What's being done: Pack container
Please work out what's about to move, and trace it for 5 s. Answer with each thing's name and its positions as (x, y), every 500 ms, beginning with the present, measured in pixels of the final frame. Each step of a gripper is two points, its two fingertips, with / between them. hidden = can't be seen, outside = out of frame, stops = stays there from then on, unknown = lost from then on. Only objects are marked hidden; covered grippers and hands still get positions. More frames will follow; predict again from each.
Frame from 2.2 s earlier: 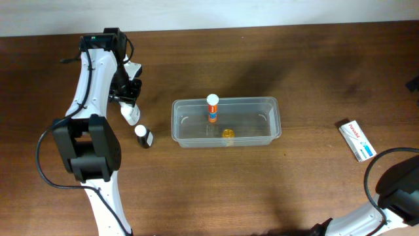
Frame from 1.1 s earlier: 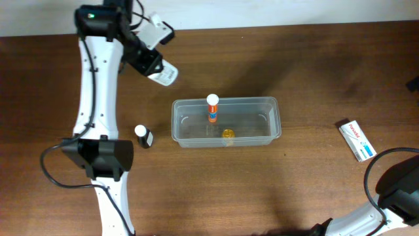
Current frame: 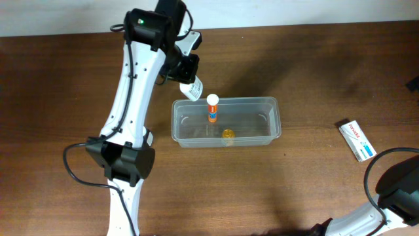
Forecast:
white spray bottle: (191, 87) (184, 91) (172, 117) (179, 107) (184, 110) (189, 113) (190, 116) stops
robot's left gripper: (184, 78)/(194, 80) (178, 76)/(188, 77) (166, 108)/(176, 108) (172, 98)/(182, 97) (178, 100)/(187, 99) (186, 108)/(195, 108) (187, 110)/(196, 110) (184, 113)/(193, 113) (185, 111)/(194, 112) (185, 113)/(194, 113) (181, 113)/(195, 114)

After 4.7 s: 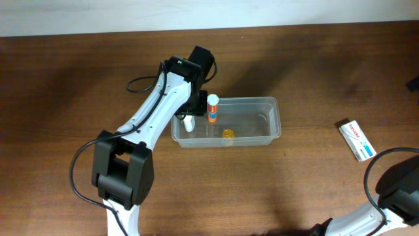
dark bottle with white cap: hidden (144, 136) (144, 136) (144, 136) (144, 136) (144, 136) (144, 136) (144, 136) (143, 136) (139, 117) (157, 100)
robot's left gripper: (182, 113)/(195, 113) (179, 109)/(194, 109) (151, 85)/(167, 84) (130, 92)/(155, 90) (131, 121)/(155, 121) (135, 134)/(156, 134) (133, 135)/(151, 135) (136, 134)/(149, 134) (138, 136)/(145, 137) (136, 131)/(144, 131) (146, 93)/(155, 93)

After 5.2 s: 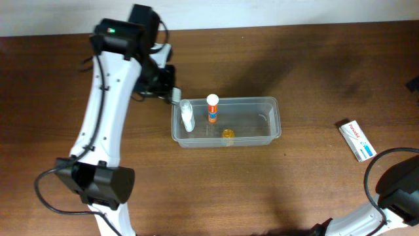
dark bottle with white cap: (170, 95) (204, 108) (196, 123) (195, 128) (196, 129) (197, 129) (197, 129) stops
robot's left gripper: (166, 96)/(174, 96) (194, 109)/(203, 111) (191, 123)/(199, 124) (191, 130)/(199, 132) (192, 129)/(200, 130) (193, 130)/(200, 131) (194, 129)/(202, 131) (195, 132)/(202, 133) (193, 132)/(204, 134) (193, 132)/(204, 134) (197, 104)/(209, 106)

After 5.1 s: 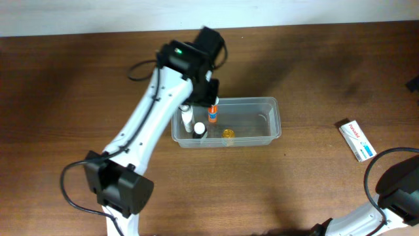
robot's left gripper: (191, 99)/(203, 100) (41, 89)/(78, 78) (6, 111)/(41, 91) stops
robot's right gripper: (414, 91)/outside (414, 91)/outside (414, 91)/outside (414, 92)/outside (391, 113)/(415, 139) (351, 121)/(372, 144) (357, 127)/(376, 151) (347, 125)/(373, 140) (348, 131)/(378, 132) (343, 139)/(371, 139) (344, 142)/(366, 142)

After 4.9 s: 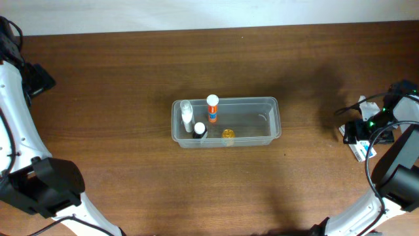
white Panadol box: (357, 140) (357, 140) (357, 140) (357, 140) (358, 140) (358, 140) (359, 141) (360, 140) (361, 138) (342, 105) (290, 87)
robot's right gripper: (344, 142)/(367, 141) (344, 141)/(365, 143) (343, 141)/(367, 141) (345, 143)/(364, 140) (348, 146)/(363, 144) (348, 128)/(361, 124) (343, 138)/(371, 135) (347, 145)/(363, 144) (351, 143)/(362, 142) (340, 109)/(350, 105) (277, 85)/(285, 76)

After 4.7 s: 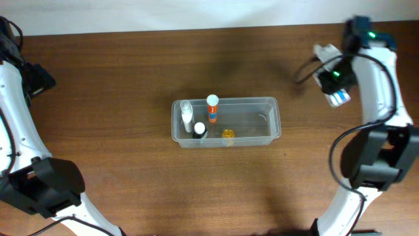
white Panadol box: (332, 87) (262, 88) (255, 96) (257, 107) (254, 113) (250, 121) (247, 129) stops
robot's right gripper: (319, 88)/(328, 82) (258, 95)/(264, 86) (255, 103)/(257, 95) (257, 114)/(259, 106) (254, 117)/(255, 106) (253, 118)/(255, 105) (252, 113)/(253, 110) (248, 115)/(248, 115) (249, 125)/(249, 125) (248, 128)/(248, 128) (250, 110)/(250, 110)

